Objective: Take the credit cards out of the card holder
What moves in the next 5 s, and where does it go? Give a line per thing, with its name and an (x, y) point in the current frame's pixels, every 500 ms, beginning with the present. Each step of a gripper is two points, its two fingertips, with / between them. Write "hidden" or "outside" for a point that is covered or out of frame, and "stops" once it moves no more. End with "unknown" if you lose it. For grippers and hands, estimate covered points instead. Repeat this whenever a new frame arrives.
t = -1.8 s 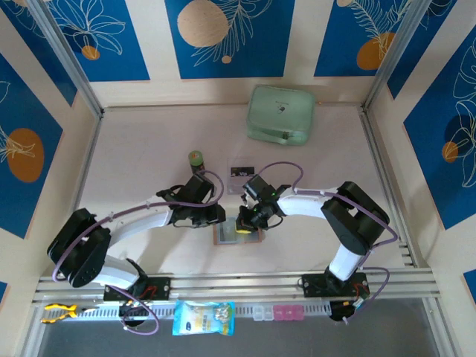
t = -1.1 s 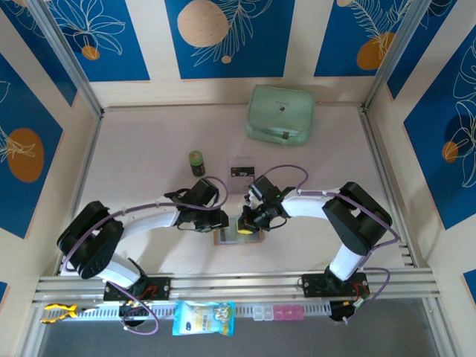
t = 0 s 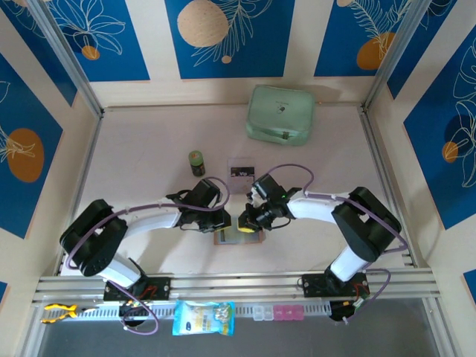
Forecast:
robot's left gripper: (227, 226)/(230, 225) (232, 223)/(235, 222) (244, 222)/(249, 220) (245, 219)/(254, 217) (245, 220)/(255, 218) (241, 217)/(251, 215) (220, 217)/(228, 215) (220, 223)/(222, 222) (219, 226)/(220, 226) stops
robot's right gripper: (240, 227)/(241, 228) (248, 217)/(250, 218) (256, 215)/(258, 216) (260, 214)/(262, 215) (260, 214)/(262, 216) (257, 218)/(260, 219) (239, 223)/(241, 224) (236, 226)/(239, 227) stops

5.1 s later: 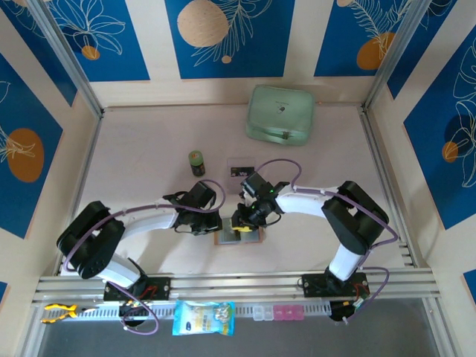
robot's right gripper: (235, 227)/(240, 228) (236, 227)/(241, 228) (236, 224)/(241, 225) (238, 222)/(243, 224) (240, 225)/(244, 226) (239, 226)/(243, 227) (239, 227)/(242, 228) (240, 227)/(241, 228) (238, 227)/(240, 227) (237, 226)/(238, 226) (245, 221)/(245, 221)

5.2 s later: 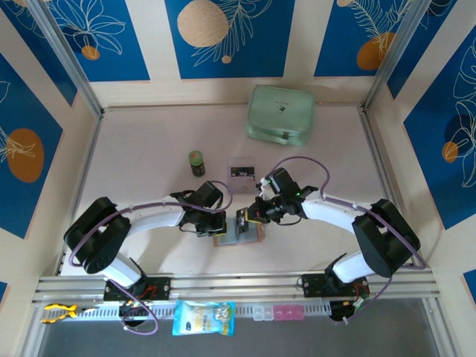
black credit card: (242, 221) (245, 213) (245, 196) (241, 172) (241, 166) (241, 169) stops
robot's left gripper: (224, 233)/(224, 233) (222, 228)/(222, 228) (218, 225)/(219, 225) (210, 223)/(211, 222) (205, 219)/(206, 219) (204, 220)/(206, 220) (205, 221)/(207, 221) (210, 218)/(211, 218) (211, 219)/(212, 219) (212, 229)/(212, 229) (215, 230)/(215, 230)
robot's right gripper: (248, 218)/(248, 218) (250, 210)/(250, 210) (249, 194)/(249, 194) (245, 169)/(246, 169) (244, 160)/(244, 160) (247, 168)/(247, 167) (251, 170)/(252, 166) (243, 181)/(245, 179) (236, 201)/(238, 200) (234, 214)/(238, 215) (231, 219)/(236, 219)

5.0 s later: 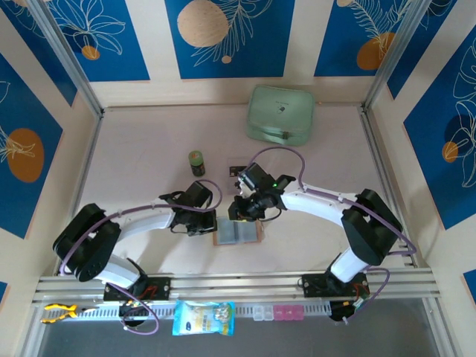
robot's left gripper: (215, 230)/(215, 230) (214, 231)/(214, 231) (214, 231)/(214, 231) (214, 231)/(214, 231) (214, 231)/(214, 231) (213, 231)/(213, 231) (217, 226)/(219, 225) (219, 229)/(223, 228) (222, 229)/(226, 228) (226, 226)/(228, 225) (228, 222)/(228, 222)
robot's right gripper: (231, 219)/(236, 219) (227, 222)/(232, 222) (227, 226)/(232, 227) (228, 229)/(232, 230) (231, 230)/(236, 231) (234, 229)/(238, 230) (236, 230)/(239, 230) (238, 230)/(239, 230) (239, 229)/(240, 229) stops

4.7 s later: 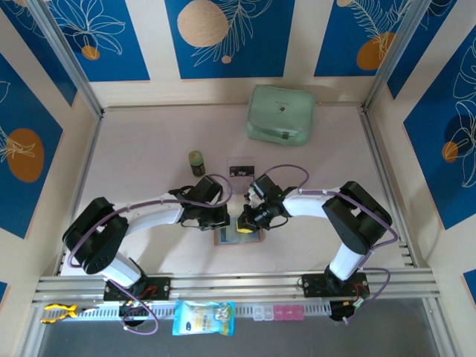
robot's left gripper: (227, 225)/(228, 225) (229, 221)/(230, 221) (239, 219)/(244, 218) (250, 220)/(256, 219) (251, 223)/(258, 221) (251, 220)/(260, 218) (242, 217)/(250, 216) (224, 223)/(231, 221) (221, 231)/(226, 230) stops
robot's right gripper: (239, 229)/(239, 229) (241, 219)/(243, 220) (255, 214)/(257, 214) (265, 216)/(267, 217) (266, 217)/(268, 219) (265, 218)/(268, 219) (260, 220)/(263, 221) (242, 221)/(245, 221) (238, 225)/(241, 225) (235, 224)/(237, 225) (233, 224)/(238, 225)

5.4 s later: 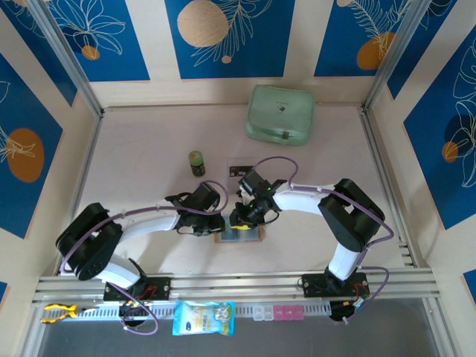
blue credit card: (229, 228) (232, 228) (235, 227) (238, 226) (238, 226) (238, 226) (238, 226) (239, 226) (241, 225) (247, 220) (246, 210)
robot's left gripper: (219, 229)/(222, 229) (217, 227)/(220, 227) (223, 226)/(225, 225) (225, 227)/(226, 226) (225, 227)/(226, 226) (230, 224)/(230, 224) (229, 226)/(229, 226) stops
robot's right gripper: (233, 226)/(239, 227) (235, 226)/(241, 227) (238, 225)/(244, 225) (240, 225)/(247, 225) (241, 221)/(247, 221) (243, 223)/(248, 224) (243, 224)/(248, 226) (244, 224)/(246, 225) (248, 222)/(249, 222) (254, 219)/(254, 219) (253, 206)/(253, 206)

